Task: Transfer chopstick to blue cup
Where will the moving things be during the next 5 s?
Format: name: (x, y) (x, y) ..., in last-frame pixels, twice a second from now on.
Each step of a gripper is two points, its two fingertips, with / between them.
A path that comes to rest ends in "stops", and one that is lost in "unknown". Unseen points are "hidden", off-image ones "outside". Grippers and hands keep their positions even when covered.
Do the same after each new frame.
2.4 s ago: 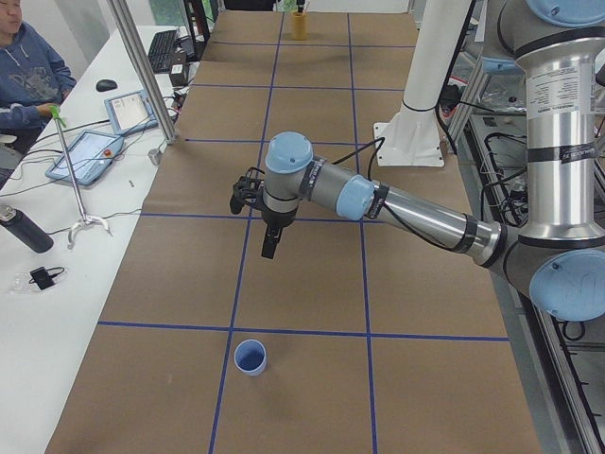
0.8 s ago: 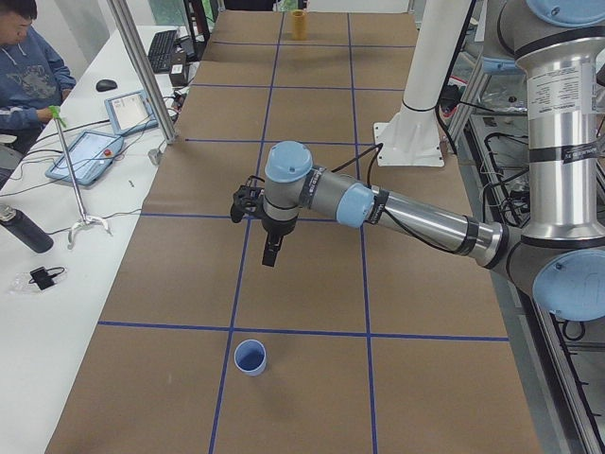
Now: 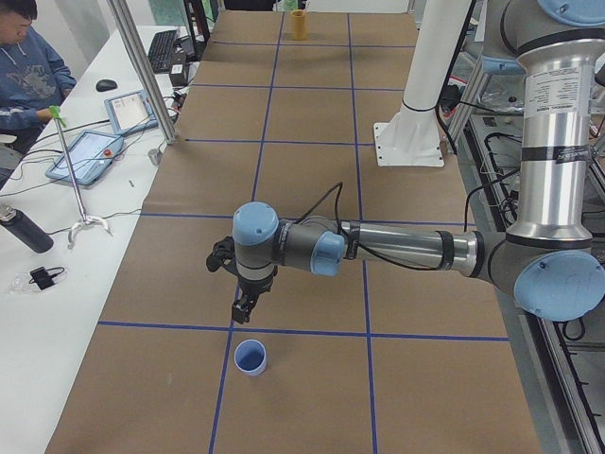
blue cup: (251, 358) (251, 358) (251, 358) (251, 358) (251, 358) (251, 358) hidden hidden hidden (257, 150) (273, 129)
robot's left gripper: (246, 319)/(265, 291) (228, 360)/(249, 328) (232, 375)/(250, 342) (236, 387)/(252, 353) (238, 390)/(252, 355) (242, 387)/(251, 352) (248, 389)/(254, 360) (248, 357)/(248, 356) (228, 244)/(228, 243) (258, 160)/(257, 159) (286, 130)/(286, 129)

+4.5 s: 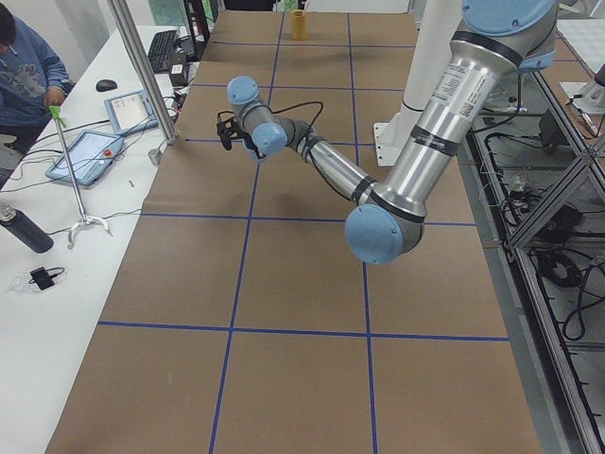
blue cup: (257, 150) (273, 129) (281, 129) (290, 129) stops
robot's left gripper: (258, 159)/(258, 158) (287, 130)/(287, 129) (292, 129)/(292, 128) (295, 133)/(295, 132) (296, 134)/(295, 132) (296, 131)/(293, 120) (292, 138)/(289, 126) (291, 144)/(288, 131) stops
robot's right gripper: (303, 5)/outside (304, 5)/outside (305, 5)/outside (305, 5)/outside (305, 5)/outside (304, 4)/outside outside outside (307, 1)/outside (307, 5)/outside (309, 3)/(310, 0)

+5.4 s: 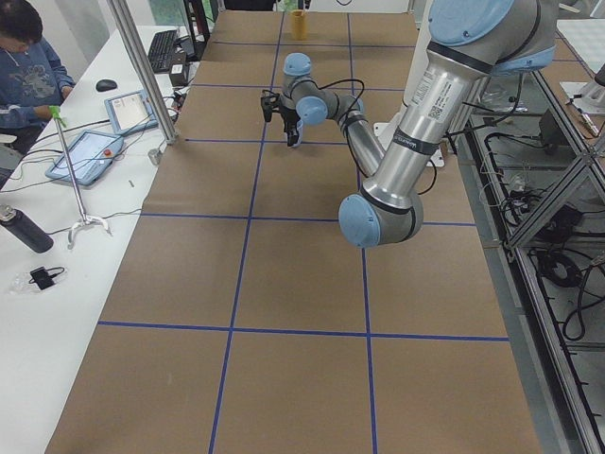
pink chopstick: hidden hidden hidden hidden hidden hidden (294, 72) (295, 82) (296, 94) (298, 107) (300, 112)
robot's left gripper: (290, 146)/(287, 133) (290, 147)/(287, 134) (291, 147)/(288, 134) (292, 154)/(289, 141) (286, 174)/(285, 160) (276, 180)/(276, 170) (272, 186)/(273, 169) (278, 195)/(276, 172) (281, 203)/(279, 180) stops
robot's right gripper: (309, 2)/(309, 1) outside outside outside outside (291, 33)/(292, 32) (299, 53)/(300, 52) (303, 68)/(305, 67) (301, 81)/(302, 81) (300, 89)/(302, 87) (293, 76)/(304, 70)

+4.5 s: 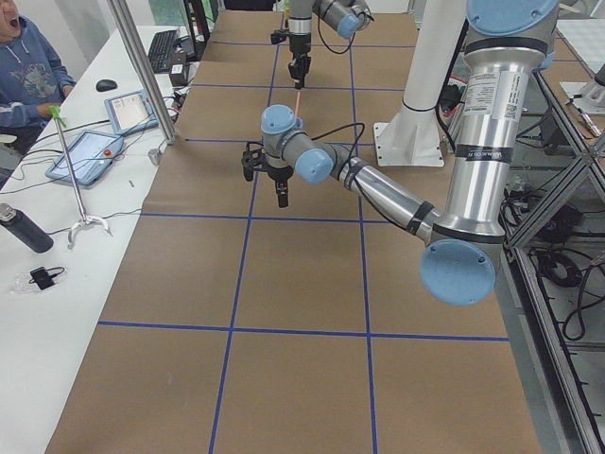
robot's left gripper: (282, 206)/(281, 183) (282, 206)/(281, 183) (276, 217)/(279, 193) (270, 233)/(277, 208) (268, 238)/(277, 213) (269, 241)/(277, 216) (272, 249)/(281, 224) (274, 255)/(284, 230) (274, 254)/(283, 229) (273, 252)/(283, 227) (270, 250)/(281, 225)
robot's right gripper: (299, 89)/(302, 87) (293, 75)/(303, 69) (292, 48)/(301, 42) (299, 30)/(302, 21) (309, 21)/(309, 12) (312, 16)/(310, 8) (314, 20)/(310, 13) (315, 17)/(311, 9) stops

